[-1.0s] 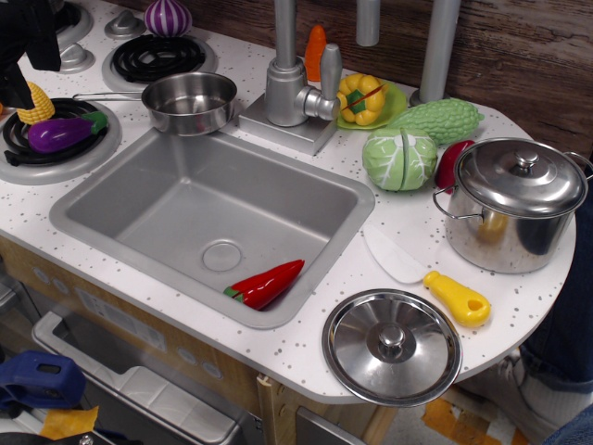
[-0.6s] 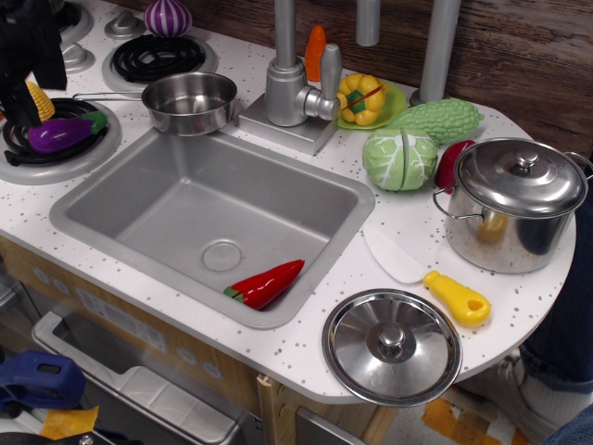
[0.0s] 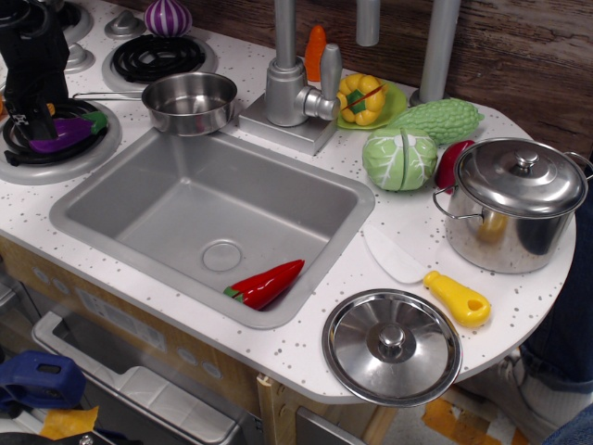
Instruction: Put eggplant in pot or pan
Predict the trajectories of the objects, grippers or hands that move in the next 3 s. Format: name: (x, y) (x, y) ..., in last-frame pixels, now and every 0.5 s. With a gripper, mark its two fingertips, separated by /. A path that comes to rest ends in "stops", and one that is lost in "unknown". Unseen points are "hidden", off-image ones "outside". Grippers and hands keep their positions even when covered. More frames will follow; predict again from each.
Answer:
purple toy eggplant: (67, 133) (67, 133) (67, 133) (70, 128) (79, 101) (128, 61) (171, 95)
black robot gripper: (44, 139)/(61, 104) (46, 142)/(57, 106) (57, 155)/(65, 120) (58, 153)/(63, 120) (66, 127)/(71, 94) (115, 86)/(120, 53) (160, 115)/(164, 84)

